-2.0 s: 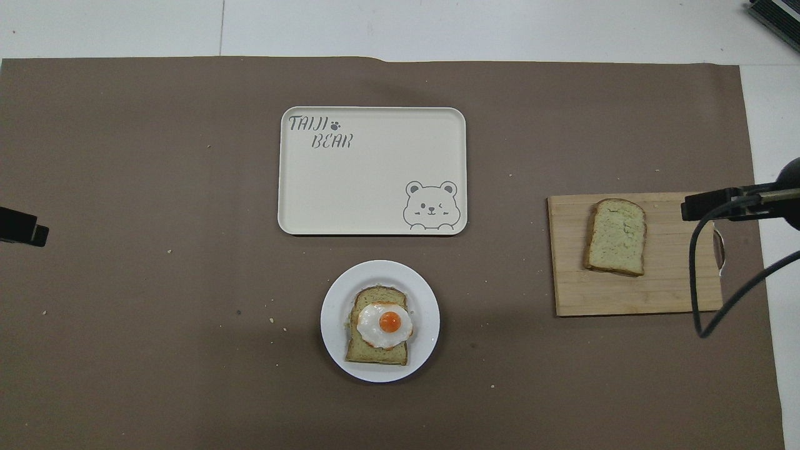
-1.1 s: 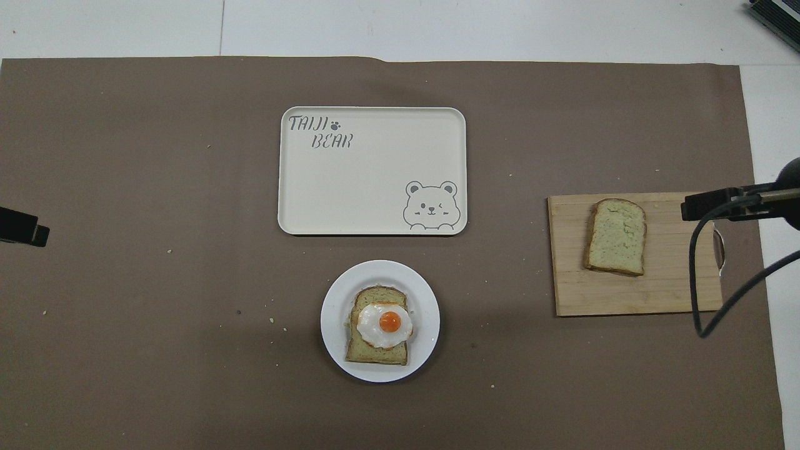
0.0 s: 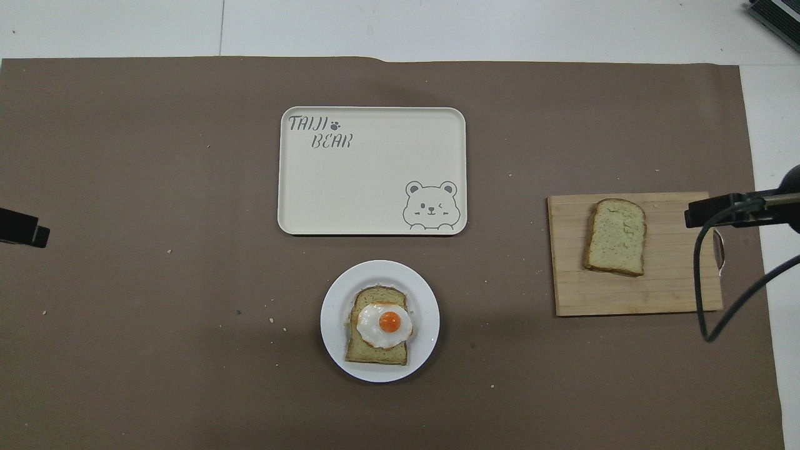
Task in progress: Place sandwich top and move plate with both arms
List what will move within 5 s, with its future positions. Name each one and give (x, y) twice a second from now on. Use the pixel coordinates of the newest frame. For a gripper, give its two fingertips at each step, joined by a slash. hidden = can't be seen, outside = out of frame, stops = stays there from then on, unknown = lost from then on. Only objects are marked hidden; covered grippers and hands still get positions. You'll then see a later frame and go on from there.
robot's left gripper: (42, 237)/outside (42, 237)/outside (42, 238)/outside (43, 238)/outside (44, 239)/outside (44, 239)/outside (44, 239)/outside (50, 241)/outside (58, 249)/outside stops
robot's right gripper: (764, 215)/(691, 219) (764, 215)/(691, 219) (774, 216)/(701, 218) outside/(739, 208) outside/(746, 202) (737, 184)/(682, 186) (704, 187)/(654, 189) (665, 197)/(622, 196) (658, 205)/(616, 202) (640, 207)/(623, 206) (635, 206)/(633, 206)

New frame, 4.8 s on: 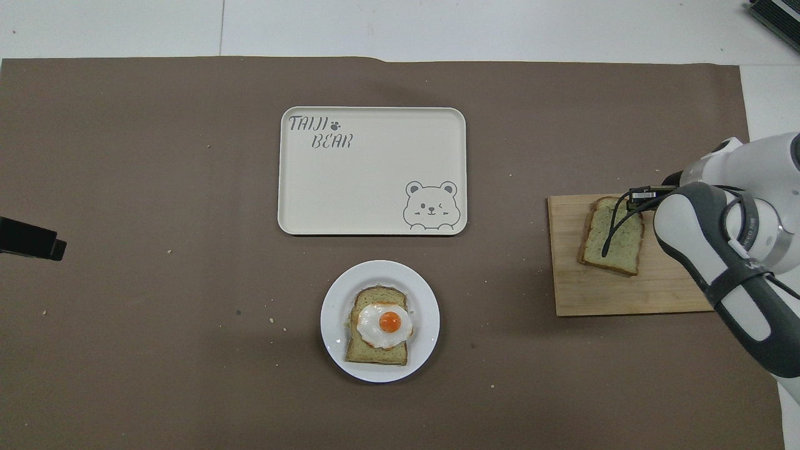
plain bread slice: (612, 235) (609, 230) (598, 234) (550, 247) (491, 278) (425, 307) (393, 335) (383, 345) (373, 351) (368, 353) (383, 341)
robot's right gripper: (637, 206)/(629, 206) (635, 202)/(633, 202) (632, 202)/(630, 202) (584, 215)/(582, 215) (517, 246)/(515, 246) (447, 271)/(445, 271) (408, 307)/(406, 307) (404, 326)/(402, 326) (387, 328)/(385, 328) (389, 330)/(387, 331) (412, 313)/(410, 313)

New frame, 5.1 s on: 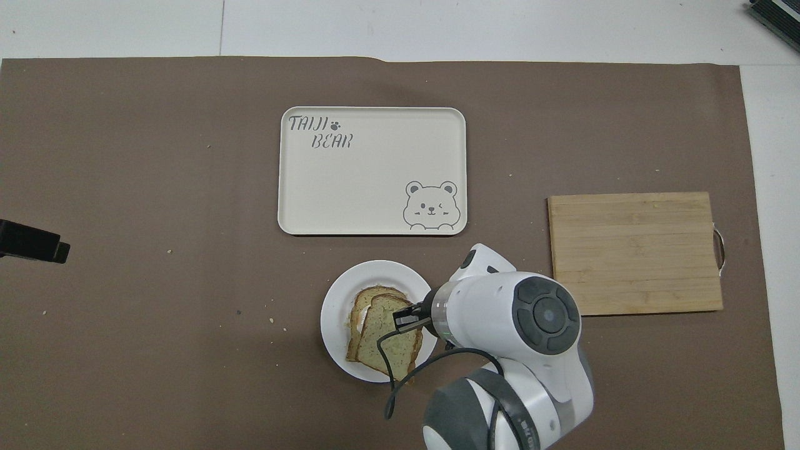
plain bread slice: (389, 337) (387, 336) (387, 321) (384, 316) stops
robot's left gripper: (62, 252)/outside (62, 252)/outside (62, 252)/outside (68, 253)/outside (66, 253)/outside (63, 252)/outside (92, 253)/(29, 245) (168, 263)/(120, 262) (228, 266)/(195, 274) (275, 287)/(254, 294) (305, 301)/(289, 306)
robot's right gripper: (415, 310)/(413, 310) (412, 308)/(411, 309) (408, 288)/(383, 295) (449, 261)/(402, 274) (523, 226)/(472, 235) (633, 211)/(576, 210) (704, 208)/(642, 206) outside/(722, 203) (795, 223)/(721, 220) stops

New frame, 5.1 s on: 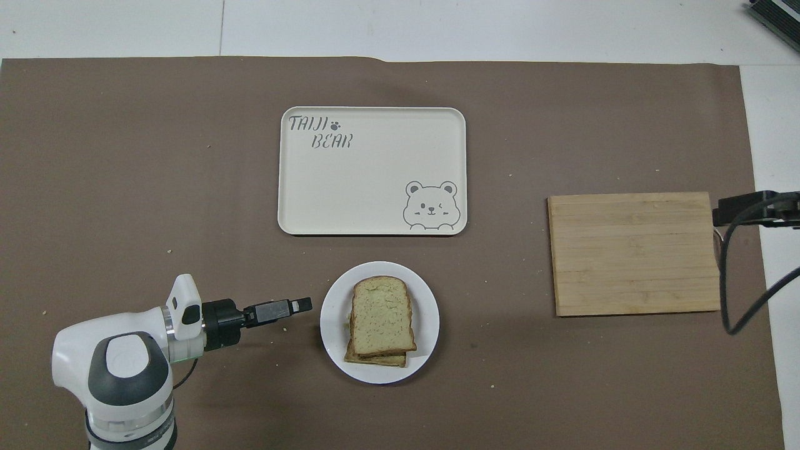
plain bread slice: (382, 316) (382, 316) (382, 316) (384, 300) (381, 267) (372, 212) (366, 178) (362, 171) stops
round white plate: (380, 321) (380, 321) (380, 321) (380, 306) (376, 274) (367, 221) (362, 187) (359, 179) stops
bread slice with egg: (378, 326) (378, 326) (378, 326) (378, 311) (376, 279) (368, 226) (362, 191) (358, 184) stops
robot's left gripper: (309, 302)/(292, 306) (321, 310)/(307, 314) (334, 321)/(323, 323) (332, 324)/(331, 324) (328, 300)/(327, 300) (320, 231)/(319, 231) (316, 195)/(315, 196) (314, 184)/(307, 189) (306, 142)/(276, 156) (238, 171)/(194, 169) (132, 185)/(68, 172)

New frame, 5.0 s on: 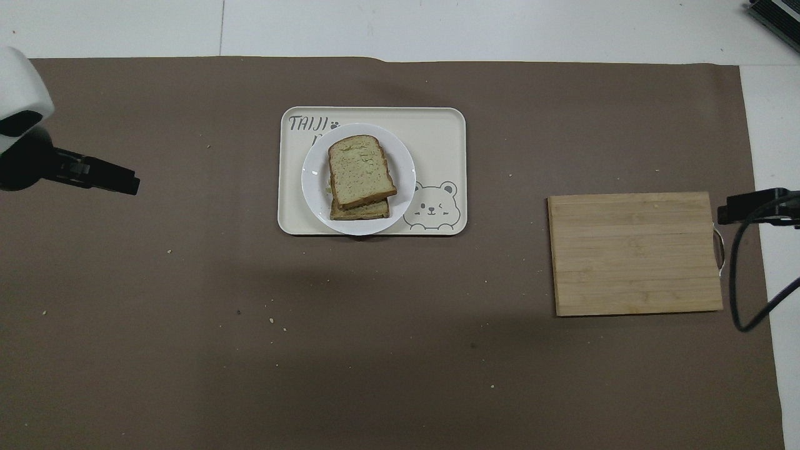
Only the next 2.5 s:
robot's left gripper: (134, 185)/(71, 172) (65, 215)/outside (20, 239)/outside (31, 249)/outside (31, 246)/outside (40, 243)/outside

